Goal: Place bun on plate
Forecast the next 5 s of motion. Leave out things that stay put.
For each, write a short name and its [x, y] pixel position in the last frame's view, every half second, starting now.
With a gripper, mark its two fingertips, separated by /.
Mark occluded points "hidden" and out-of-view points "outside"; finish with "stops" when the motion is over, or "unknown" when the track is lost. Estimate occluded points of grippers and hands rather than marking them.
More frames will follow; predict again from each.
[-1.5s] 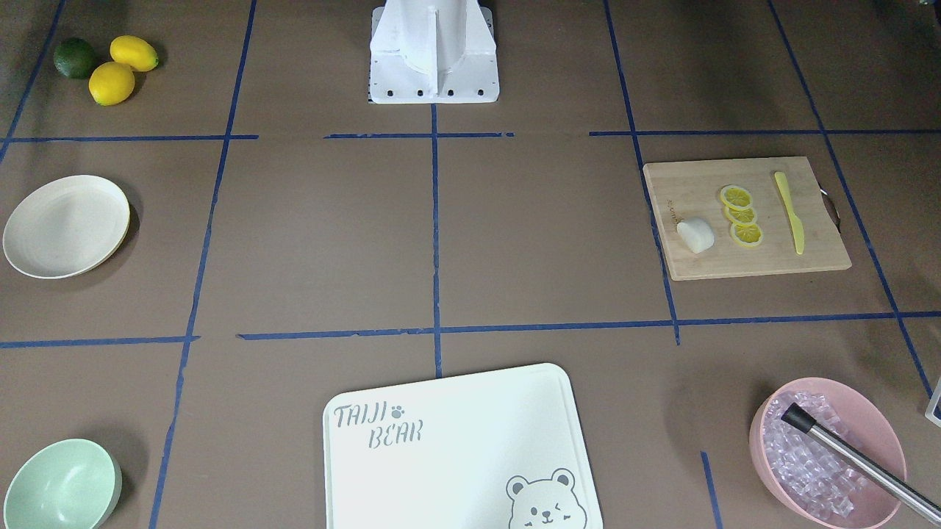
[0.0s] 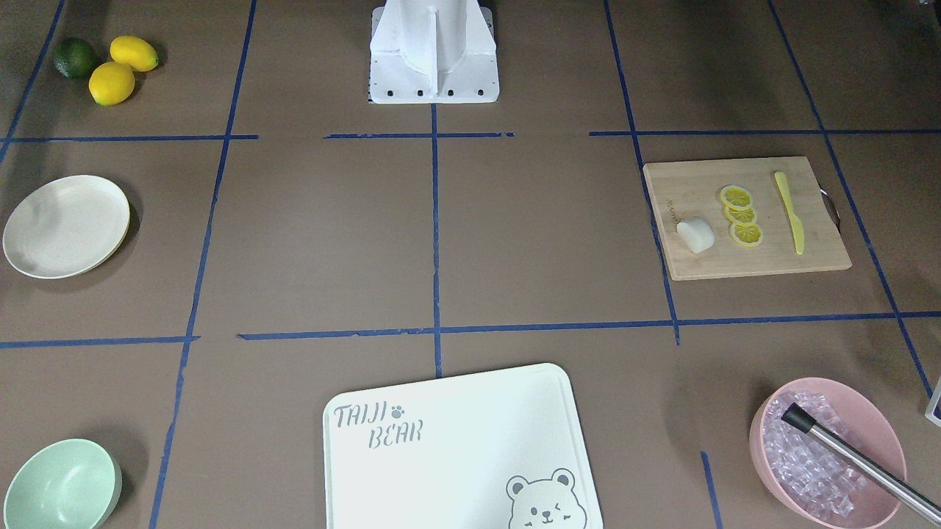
round white plate: [66, 226] [67, 226] [67, 226] [106, 238] [185, 264] [318, 261] [449, 251] [452, 247] [455, 242] stops
robot's right gripper: outside [31, 226]/outside [33, 232]/[2, 238] [27, 240]/[23, 240] [114, 261]/[112, 262] [304, 269]/[302, 269] [400, 239]/[397, 239] [413, 231]/[393, 231] [355, 252]/[305, 251] [184, 283]/[120, 295] outside

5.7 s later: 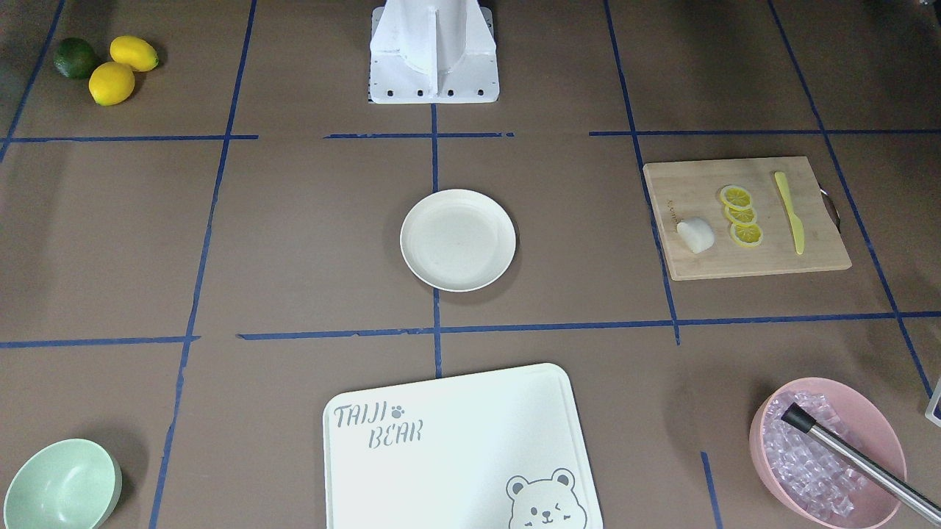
small white bun: [695, 234] [695, 234] [695, 234] [695, 234] [680, 235] [664, 235] [647, 236] [595, 235] [537, 233] [478, 231] [463, 231]
robot's left gripper: outside [859, 195]/[809, 181] [781, 208]/[735, 213] [723, 216]/[679, 226] [711, 228]/[668, 239] [693, 235]/[670, 240] [648, 236]/[644, 237] [547, 228]/[543, 229] [469, 237]/[464, 239] [470, 226]/[440, 235] [475, 219]/[428, 232]

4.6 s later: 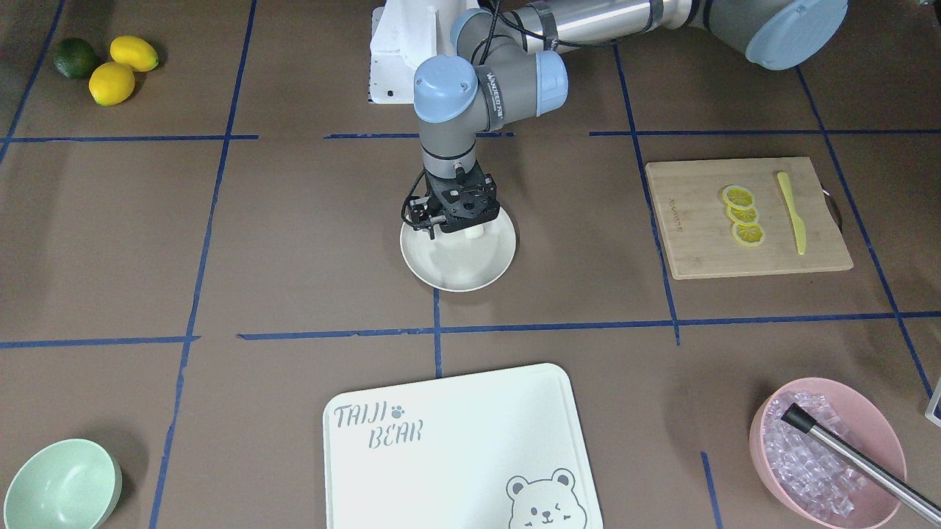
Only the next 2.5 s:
robot's left gripper: [474, 223]/[435, 234] [475, 220]/[428, 232] [499, 230]/[449, 237] [629, 227]/[576, 223] [838, 225]/[782, 209] outside/[935, 183]

